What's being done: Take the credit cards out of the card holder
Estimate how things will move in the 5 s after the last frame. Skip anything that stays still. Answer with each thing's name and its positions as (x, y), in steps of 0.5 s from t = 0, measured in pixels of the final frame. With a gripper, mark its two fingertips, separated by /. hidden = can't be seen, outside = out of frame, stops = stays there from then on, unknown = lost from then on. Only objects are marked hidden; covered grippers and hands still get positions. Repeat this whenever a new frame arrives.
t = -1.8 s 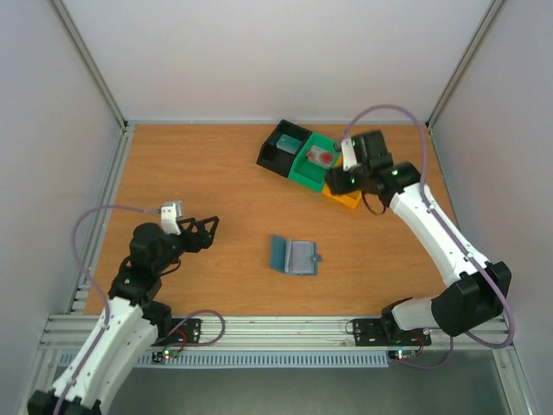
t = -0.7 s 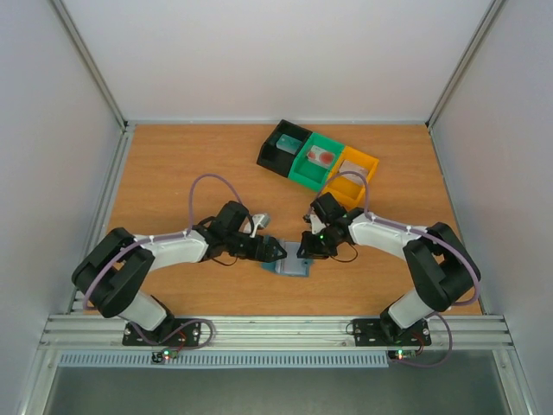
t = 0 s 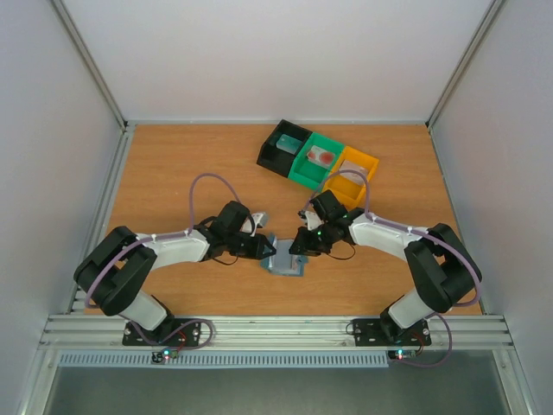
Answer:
blue card holder: (283, 257) (282, 257) (280, 255) (281, 232) (280, 219) (280, 213) (280, 213) (281, 216) (281, 217) (280, 218) (277, 215)
robot's left gripper: (274, 251)/(276, 251) (271, 249)/(271, 249) (271, 250)/(271, 250) (270, 231)/(270, 231) (260, 214)/(260, 214) (258, 214)/(258, 214) (260, 216)/(260, 216) stops
robot's right gripper: (289, 253)/(291, 252) (292, 252)/(294, 252) (268, 249)/(274, 246) (315, 214)/(329, 199) (315, 226)/(323, 197) (304, 223)/(306, 210) (287, 228)/(288, 215) (304, 239)/(307, 209) (312, 219)/(313, 208) (306, 219)/(306, 211) (291, 221)/(291, 216)

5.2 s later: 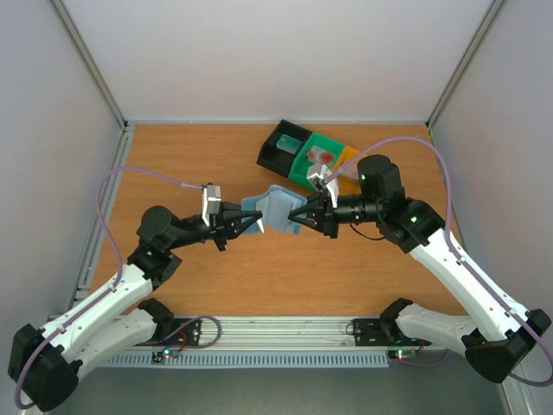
blue card holder: (276, 210) (266, 205) (258, 204) (260, 209) (264, 214) (264, 214) (264, 216) (265, 213) (278, 196) (290, 190) (269, 200)
red credit card: hidden hidden hidden hidden (272, 218) (272, 218) (273, 219) (273, 216) (282, 199) hidden (277, 201)
robot's left gripper: (261, 211)/(261, 211) (256, 196)/(266, 219) (254, 193)/(268, 223) (258, 208)/(258, 208) (258, 211)/(259, 212) (259, 213)/(259, 213) (259, 215)/(259, 216) (259, 215)/(259, 215) (247, 192)/(261, 216) (258, 207)/(264, 225) (272, 214)/(276, 224)
robot's right gripper: (288, 217)/(288, 214) (282, 212)/(283, 208) (270, 211)/(271, 208) (279, 219)/(280, 215) (291, 225)/(294, 213) (283, 223)/(285, 211) (288, 223)/(290, 214) (280, 221)/(282, 213) (297, 195)/(299, 192) (308, 196)/(310, 194) (277, 204)/(279, 201)

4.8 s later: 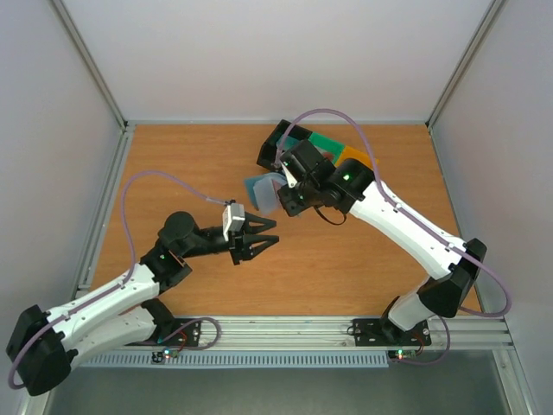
blue card holder: (270, 193) (267, 216) (266, 222) (265, 223) (265, 222) (265, 221) (269, 223) (271, 223) (275, 224) (284, 229) (284, 251)
red credit card: (278, 193) (273, 220) (272, 227) (272, 229) (274, 229) (271, 227) (271, 229) (270, 229) (264, 225) (247, 214) (250, 238)
robot's left gripper: (276, 222)/(278, 236) (262, 213)/(266, 222) (264, 225)/(265, 234) (264, 228)/(264, 228) (263, 228)/(263, 228) (261, 226)/(261, 226) (261, 228)/(261, 228) (259, 228)/(259, 228) (256, 223)/(256, 223) (235, 214)/(235, 214) (238, 242)/(238, 242)
robot's right gripper: (285, 198)/(287, 196) (280, 224)/(281, 220) (282, 234)/(282, 230) (280, 231)/(280, 227) (279, 233)/(278, 224) (289, 228)/(289, 227) (293, 230)/(293, 228) (296, 228)/(296, 226) (300, 226)/(300, 223) (304, 230)/(304, 229) (300, 252)/(300, 252)

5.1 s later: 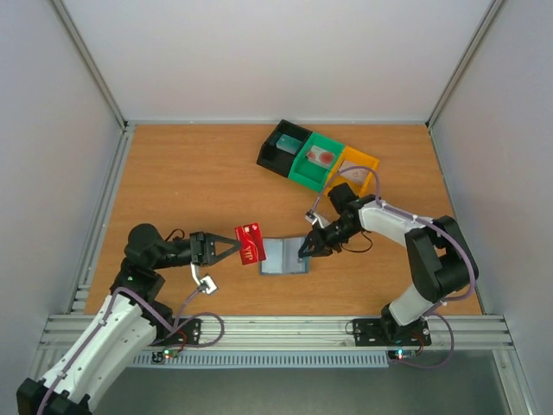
red credit card: (251, 244) (251, 246) (251, 245) (251, 244) (252, 243) (253, 241) (259, 243) (271, 247) (271, 254) (265, 257) (265, 246)
robot's left gripper: (240, 244)/(240, 244) (241, 247)/(241, 247) (241, 245)/(241, 245) (241, 245)/(241, 245) (243, 244)/(243, 244) (244, 241)/(244, 241) (244, 242)/(244, 242) (238, 244)/(236, 254) (245, 230)/(248, 254) (250, 249)/(250, 257) (251, 246)/(251, 246)
robot's right gripper: (299, 255)/(300, 255) (296, 258)/(297, 258) (307, 252)/(313, 251) (311, 223)/(319, 215) (273, 246)/(275, 227) (260, 247)/(261, 234) (258, 241)/(258, 241) (274, 243)/(274, 243) (272, 259)/(272, 259) (264, 259)/(264, 259) (273, 261)/(270, 246)

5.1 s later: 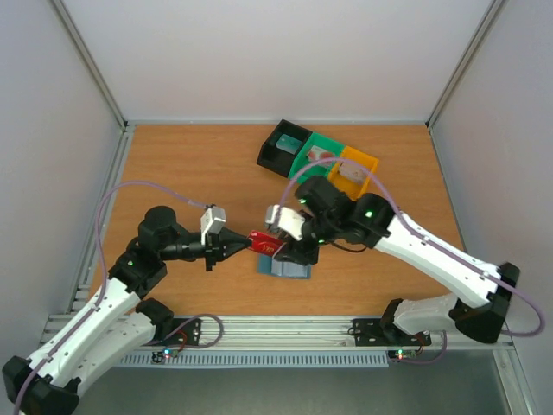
red credit card: (265, 244) (265, 229) (268, 226) (279, 215) (302, 210) (318, 217) (328, 232) (334, 235) stops
robot's left gripper: (250, 240)/(250, 240) (249, 228)/(249, 228) (250, 229)/(250, 229) (236, 211)/(250, 230) (211, 215)/(236, 225) (207, 215)/(232, 223) (207, 215)/(232, 224) (207, 215)/(232, 224) (207, 215)/(232, 224) (213, 221)/(236, 228) (232, 251)/(253, 252)
robot's right gripper: (279, 259)/(276, 241) (280, 245)/(281, 221) (275, 232)/(275, 229) (285, 221)/(285, 221) (301, 215)/(301, 215) (331, 234)/(331, 234) (335, 238)/(335, 238) (339, 240)/(341, 241) (345, 241)/(356, 243) (348, 227)/(366, 224) (306, 250)/(322, 241)

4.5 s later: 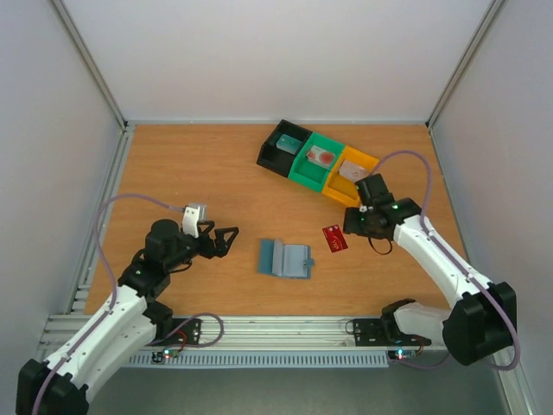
blue card holder: (285, 259) (283, 260) (282, 260) (283, 254) (282, 238) (279, 237) (276, 223) (275, 221) (271, 221) (266, 221) (270, 214)
robot's left gripper: (214, 221)/(237, 229) (235, 254)/(255, 254) (260, 258)/(280, 258) (276, 252)/(276, 252) (268, 239)/(268, 240) (261, 235)/(261, 235) (258, 226)/(258, 226) (258, 226)/(258, 226) (259, 226)/(259, 226) (258, 223)/(258, 223) (256, 215)/(259, 229)
robot's right gripper: (346, 227)/(364, 224) (305, 252)/(320, 244) (297, 261)/(305, 256) (295, 256)/(306, 249) (304, 231)/(314, 210) (314, 241)/(319, 214) (315, 240)/(320, 214) (302, 229)/(307, 206) (279, 233)/(282, 209) (267, 232)/(270, 213) (279, 221)/(281, 216)

